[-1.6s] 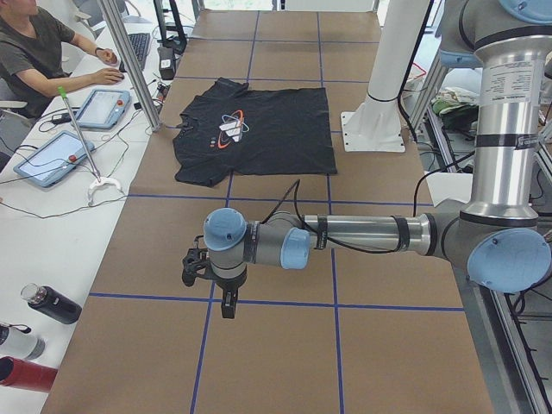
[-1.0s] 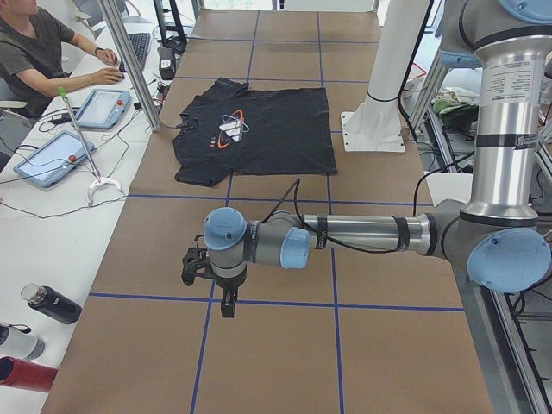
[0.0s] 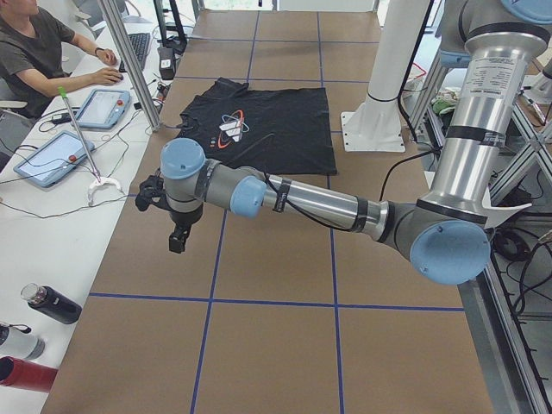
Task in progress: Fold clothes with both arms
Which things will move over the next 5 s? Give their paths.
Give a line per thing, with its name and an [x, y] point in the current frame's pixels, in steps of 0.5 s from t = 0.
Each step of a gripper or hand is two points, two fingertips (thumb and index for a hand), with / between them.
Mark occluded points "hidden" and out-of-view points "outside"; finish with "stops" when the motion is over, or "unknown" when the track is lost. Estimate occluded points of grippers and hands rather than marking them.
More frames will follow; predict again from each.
hand on the right: [110, 63]/[115, 63] [110, 63]/[115, 63] [111, 64]/[116, 64] [111, 64]/[116, 64] [112, 65]/[117, 65] [112, 66]/[118, 65] [112, 66]/[118, 66] [112, 66]/[118, 66] [112, 63]/[118, 62] [112, 60]/[119, 58] [113, 55]/[121, 53]
robot's left gripper: [179, 240]/[192, 213] [171, 209]/[186, 185] [170, 196]/[183, 173] [170, 192]/[181, 169] [171, 189]/[181, 166] [171, 187]/[181, 164] [170, 185]/[180, 162] stops
robot's right gripper: [259, 7]/[259, 0] [246, 25]/[243, 19] [235, 41]/[231, 35] [227, 58]/[224, 51] [224, 70]/[221, 63] [222, 76]/[218, 68] [223, 78]/[220, 71] stops

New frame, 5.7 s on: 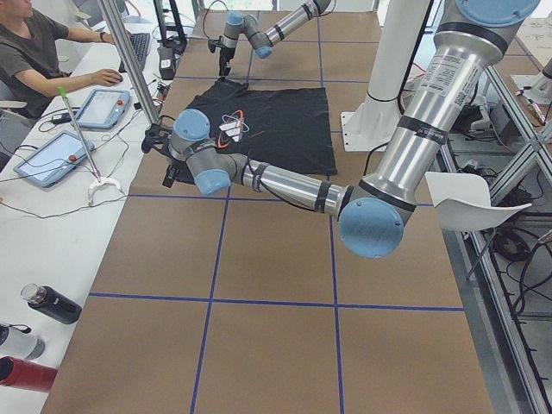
robot's right gripper: [224, 79]/[222, 75] [224, 78]/[222, 75] [223, 77]/[223, 77] [222, 77]/[222, 77] [220, 72]/[220, 72] [216, 79]/[216, 79] [210, 94]/[210, 94] [208, 102]/[208, 102] [209, 104]/[209, 101] [205, 85]/[207, 79] [215, 81]/[216, 76]

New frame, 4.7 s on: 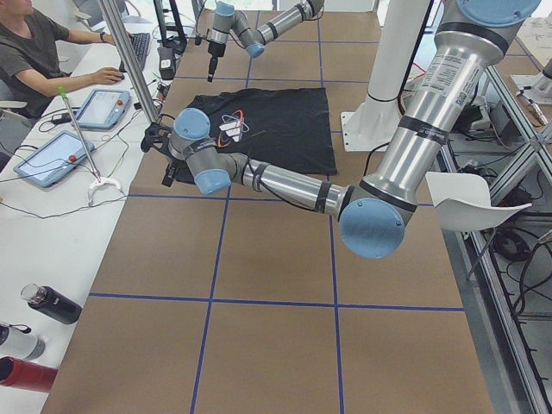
robot's right gripper: [210, 81]/[211, 76] [219, 84]/[220, 79] [222, 90]/[223, 84] [223, 92]/[224, 87] [224, 94]/[225, 89] [224, 94]/[225, 91] [224, 95]/[225, 92] [224, 93]/[224, 93] [222, 92]/[222, 91] [226, 93]/[226, 93] [236, 101]/[236, 101]

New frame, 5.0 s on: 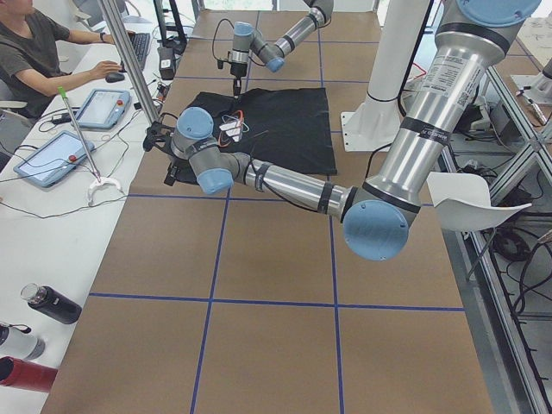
robot's left gripper: [170, 179]/[180, 156] [170, 180]/[181, 157] [168, 180]/[178, 157] [162, 172]/[170, 151] [167, 171]/[174, 152] [171, 177]/[176, 161] [177, 181]/[181, 168] [177, 181]/[181, 170] stops
robot's right gripper: [236, 102]/[236, 101] [238, 101]/[236, 97] [231, 84]/[230, 81] [229, 71]/[230, 67] [227, 65]/[229, 62] stops

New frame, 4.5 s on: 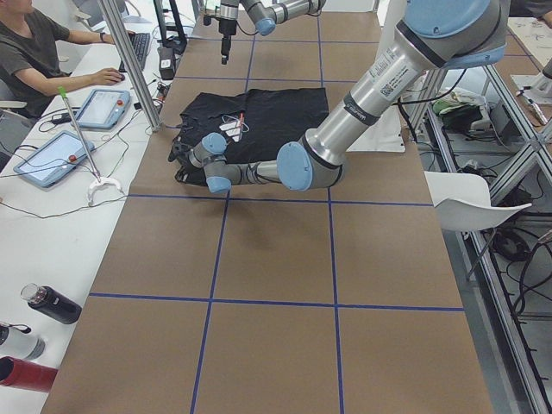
hand on the right: [124, 43]/[135, 36] [124, 43]/[135, 36] [124, 43]/[135, 36] [124, 43]/[135, 36] [124, 43]/[135, 36] [124, 43]/[135, 36] [124, 43]/[135, 36] [124, 43]/[135, 36] [124, 43]/[135, 36] [120, 42]/[131, 35] [76, 25]/[77, 19]
robot's left gripper: [178, 178]/[181, 171] [179, 174]/[179, 173] [177, 169]/[177, 169] [177, 160]/[177, 160] [190, 150]/[190, 150] [202, 135]/[202, 135] [198, 125]/[198, 125] [195, 125]/[196, 123] [193, 126]/[194, 107] [206, 131]/[208, 111] [235, 142]/[235, 120]
robot's right gripper: [225, 63]/[227, 59] [225, 63]/[227, 59] [225, 63]/[227, 59] [225, 63]/[227, 59] [226, 64]/[228, 60] [226, 63]/[228, 59] [225, 61]/[227, 57] [225, 61]/[227, 57] [225, 61]/[227, 57] [228, 61]/[231, 57] [245, 57]/[249, 54]

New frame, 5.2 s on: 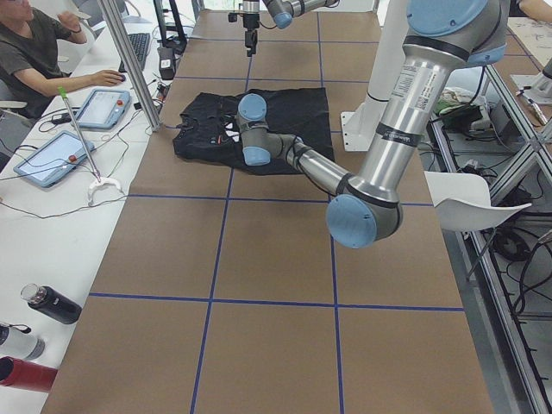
hand on the left: [116, 74]/[126, 77] [116, 74]/[126, 77] [116, 74]/[126, 77] [116, 74]/[126, 77] [109, 67]/[115, 68] stops
hand on the right: [60, 19]/[59, 13] [55, 13]/[52, 6] [51, 8]/[46, 2] [49, 8]/[44, 3] [91, 42]/[94, 42] [107, 57]/[113, 59] [109, 60]/[114, 63] stops
robot's left gripper: [246, 144]/[246, 122] [279, 148]/[275, 125] [298, 154]/[294, 132] [303, 151]/[299, 129] stops
robot's right gripper: [254, 55]/[258, 52] [279, 57]/[282, 55] [296, 67]/[299, 64] [314, 84]/[316, 80] [321, 87]/[322, 82] [322, 90]/[323, 85] stops

